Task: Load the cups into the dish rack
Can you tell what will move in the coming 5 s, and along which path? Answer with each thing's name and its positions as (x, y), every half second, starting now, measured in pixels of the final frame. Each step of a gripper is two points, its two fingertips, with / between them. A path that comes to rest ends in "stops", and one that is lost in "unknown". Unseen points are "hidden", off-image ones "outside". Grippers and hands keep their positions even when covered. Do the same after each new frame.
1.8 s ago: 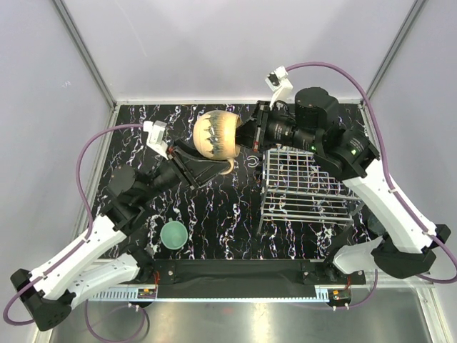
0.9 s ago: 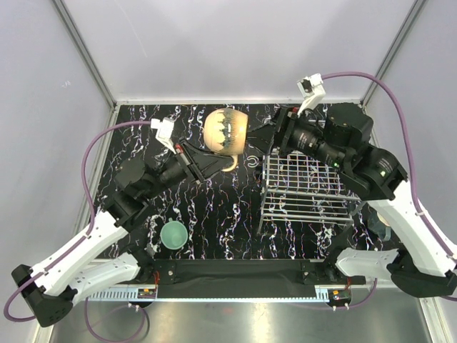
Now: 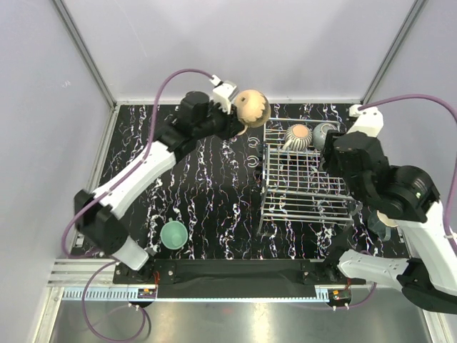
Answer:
tan mug with dark drip glaze: (251, 109) (271, 116) (287, 131) (294, 150) (296, 153) (297, 157) (297, 163) (295, 165) stops
robot's left gripper: (240, 124)/(243, 126) (259, 128)/(262, 129) (273, 141)/(275, 143) (281, 158)/(283, 160) (283, 160)/(284, 162) (281, 161)/(282, 163) (278, 157)/(282, 163) (275, 154)/(282, 166) (273, 151)/(279, 162) (272, 142)/(279, 149) (219, 117)/(234, 118)
robot's right gripper: (323, 152)/(343, 153) (329, 156)/(349, 157) (333, 154)/(354, 155) (331, 154)/(350, 155) (329, 155)/(349, 156) (327, 156)/(347, 156) (324, 155)/(344, 155) (315, 154)/(334, 154) (292, 155)/(310, 152) (292, 153)/(311, 151) (276, 123)/(294, 123)

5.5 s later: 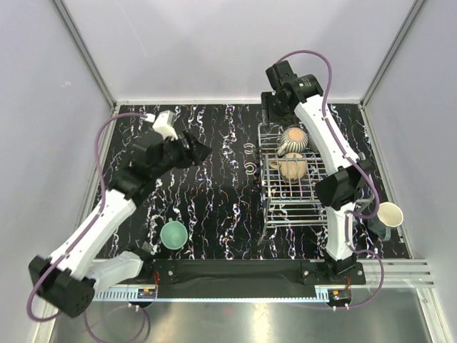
tan mug with dark drip glaze: (292, 166) (292, 166) (292, 166) (295, 167) (304, 170) (315, 172) stops
robot's left gripper: (194, 151)/(211, 149) (183, 167)/(200, 165) (182, 175)/(198, 174) (179, 180)/(197, 179) (179, 182)/(196, 180) (175, 183)/(193, 180) (168, 193)/(185, 187) (161, 194)/(177, 186) (151, 183)/(162, 176) (135, 183)/(144, 180) (133, 184)/(143, 182)
robot's right gripper: (267, 128)/(284, 127) (273, 139)/(293, 137) (278, 154)/(299, 150) (283, 161)/(304, 156) (296, 164)/(317, 161) (305, 161)/(327, 159) (304, 143)/(329, 144) (269, 135)/(293, 132) (188, 191)/(210, 180) (175, 227)/(194, 220) (179, 235)/(193, 231)

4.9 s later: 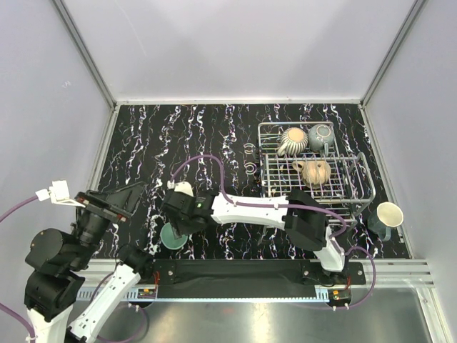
light green cup: (174, 234) (174, 234) (172, 236) (189, 229) (209, 209) (246, 202) (257, 197) (277, 198) (278, 203) (278, 204) (282, 209)
robot's left gripper: (133, 184)/(143, 182) (133, 185)/(144, 183) (134, 190)/(147, 186) (137, 190)/(152, 184) (162, 181)/(182, 178) (201, 190)/(211, 187) (238, 210)/(238, 201) (261, 220)/(261, 206) (270, 224)/(273, 210) (275, 222)/(277, 215) (281, 227)/(282, 220)
robot's right gripper: (179, 235)/(193, 230) (181, 237)/(190, 233) (185, 234)/(185, 234) (201, 223)/(201, 223) (219, 197)/(219, 197) (252, 186)/(252, 186) (264, 183)/(264, 183) (281, 185)/(281, 185) (281, 190)/(281, 190) (281, 191)/(281, 191) (284, 196)/(284, 196)

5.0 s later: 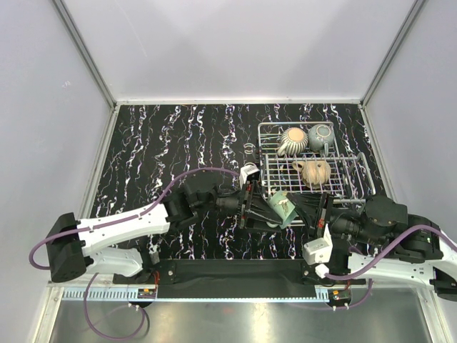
light green cup: (283, 209) (287, 223) (291, 224) (290, 215) (285, 205) (279, 198) (263, 175) (243, 149) (237, 142) (240, 127) (253, 125)
robot's left gripper: (281, 227)/(282, 220) (285, 238)/(287, 234) (290, 240)/(290, 239) (291, 233)/(291, 232) (284, 224)/(286, 224) (275, 219)/(276, 219) (259, 198)/(260, 198) (238, 169)/(239, 169) (231, 160)/(233, 160) (233, 143)/(234, 143) (241, 136)/(242, 137)
robot's right gripper: (284, 196)/(284, 196) (287, 209)/(287, 209) (292, 211)/(292, 211) (292, 203)/(293, 202) (284, 196)/(286, 190) (276, 203)/(283, 179) (292, 190)/(313, 162) (290, 164)/(321, 146) (291, 122)/(324, 114) (318, 114)/(348, 117) (325, 112)/(354, 118)

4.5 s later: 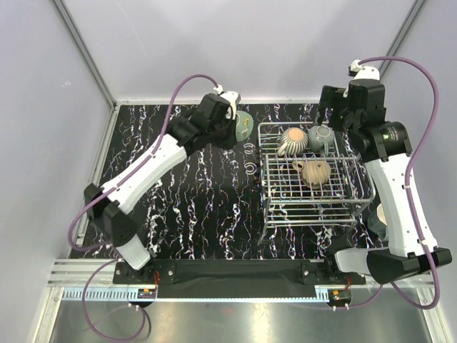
light green cup: (240, 126) (254, 125) (276, 143) (278, 159) (279, 162) (281, 165) (283, 168) stops
robot's left gripper: (233, 142)/(235, 142) (243, 137)/(244, 138) (267, 155)/(268, 156) (265, 169)/(266, 170) (266, 171)/(267, 172) (269, 173)/(270, 174) (267, 167)/(272, 173) (265, 164)/(272, 174) (261, 161)/(269, 170) (246, 148)/(252, 150) (252, 196)/(254, 196)
robot's right gripper: (319, 114)/(349, 118) (324, 112)/(353, 117) (322, 111)/(350, 116) (321, 111)/(350, 115) (320, 114)/(348, 118) (320, 114)/(348, 118) (319, 114)/(348, 118) (315, 122)/(343, 127) (315, 124)/(343, 129) (315, 124)/(342, 129) (319, 124)/(347, 130)

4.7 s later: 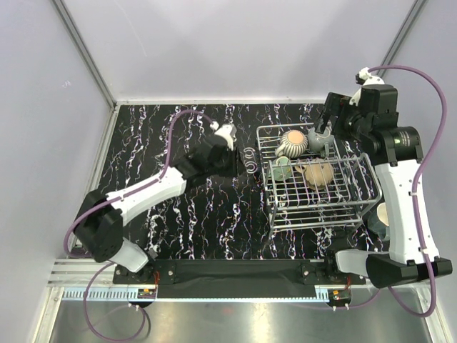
light green cup: (281, 169) (281, 169) (281, 169) (281, 169) (278, 164) (276, 161) stops
wire dish rack: (316, 180) (316, 180) (316, 180) (316, 180) (311, 176) (307, 173) stops
robot's left gripper: (240, 169)/(245, 169) (255, 204)/(261, 204) (260, 209)/(270, 206) (264, 207)/(272, 204) (262, 200)/(267, 198) (249, 194)/(259, 192) (241, 192)/(252, 190) (219, 193)/(232, 191) (216, 196)/(228, 195) stops
robot's right gripper: (316, 123)/(343, 130) (319, 124)/(346, 131) (318, 127)/(346, 133) (319, 127)/(346, 134) (320, 126)/(348, 133) (332, 120)/(361, 130) (355, 124)/(382, 138) (386, 145)/(409, 165) (384, 176)/(402, 198) (385, 183)/(399, 204) (383, 191)/(392, 208)

